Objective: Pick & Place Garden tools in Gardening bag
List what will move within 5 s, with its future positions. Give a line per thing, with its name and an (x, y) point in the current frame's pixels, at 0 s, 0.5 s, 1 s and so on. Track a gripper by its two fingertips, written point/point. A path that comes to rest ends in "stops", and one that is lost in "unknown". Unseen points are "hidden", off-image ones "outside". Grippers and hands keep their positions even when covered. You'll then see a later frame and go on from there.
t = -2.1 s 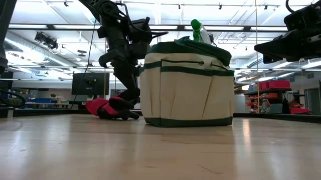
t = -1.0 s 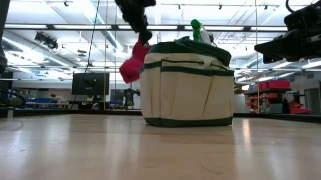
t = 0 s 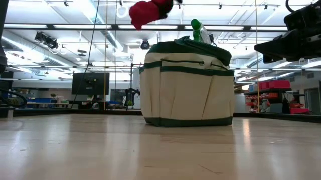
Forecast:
red and black gardening glove: (154, 8) (160, 4) (166, 1) (174, 2) (185, 3) (198, 5) (200, 7) (195, 8) (192, 8) (186, 14) (185, 11)

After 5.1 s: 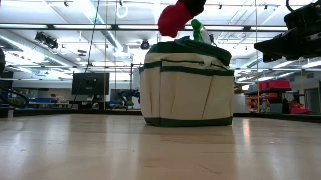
red and black gardening glove: (185, 10) (183, 15) (186, 15) (190, 14) (193, 16) (193, 15) (189, 15) (189, 14) (187, 14) (188, 10) (191, 4)

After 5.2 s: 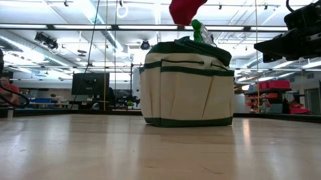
red and black gardening glove: (192, 1) (182, 24) (173, 48) (168, 51) (168, 50) (168, 50) (168, 50) (168, 50) (168, 50) (169, 50) (170, 51)
robot's left gripper: outside outside outside outside outside outside (181, 0)/outside (158, 6)/(158, 5) outside (120, 10)/(120, 10) (77, 21)/(77, 21)

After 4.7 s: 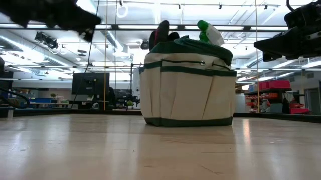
robot's left gripper: (101, 19)/(101, 19) (73, 23)/(72, 23) (68, 26)/(68, 26) (68, 32)/(68, 32) (70, 36)/(69, 35) stops

